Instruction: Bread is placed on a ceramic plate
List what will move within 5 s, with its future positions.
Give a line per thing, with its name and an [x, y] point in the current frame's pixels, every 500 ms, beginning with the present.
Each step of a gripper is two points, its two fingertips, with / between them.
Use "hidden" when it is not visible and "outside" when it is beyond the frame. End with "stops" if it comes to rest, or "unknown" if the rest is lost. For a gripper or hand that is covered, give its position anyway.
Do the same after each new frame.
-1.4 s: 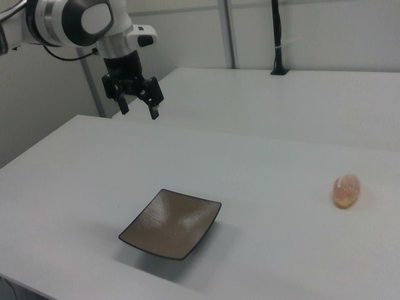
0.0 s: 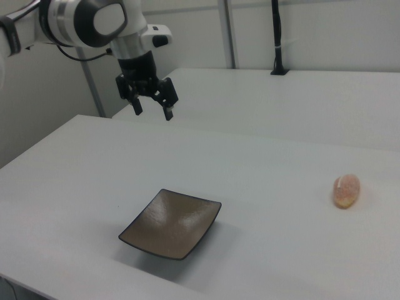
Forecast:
oval bread roll: [346, 191] [346, 191] [346, 191] [346, 191] [346, 191] [346, 191] [346, 191] [346, 191] [340, 175] [333, 158] [278, 156]
gripper: [169, 119]/[141, 114] [205, 115]/[178, 110] [262, 115]/[234, 111] [313, 139]/[283, 133] [338, 161]/[308, 155] [351, 176]/[322, 170] [361, 182]/[330, 176] [360, 191]/[330, 185] [352, 189]/[339, 187] [339, 158]/[329, 157] [297, 124]/[286, 122]

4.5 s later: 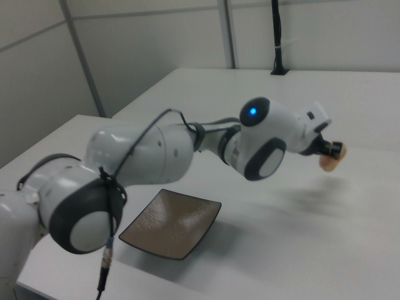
oval bread roll: [333, 157] [275, 156] [216, 156] [175, 164] [169, 192] [166, 213] [167, 219] [167, 223] stops
gripper: [337, 156]/[327, 155] [294, 123]/[283, 122] [221, 133]/[211, 131] [173, 173]/[163, 170] [172, 202]/[164, 199] [172, 213]/[161, 209] [178, 210]/[153, 201] [173, 166]/[149, 158] [151, 121]/[129, 110] [140, 112]/[117, 101] [151, 106]/[123, 100]

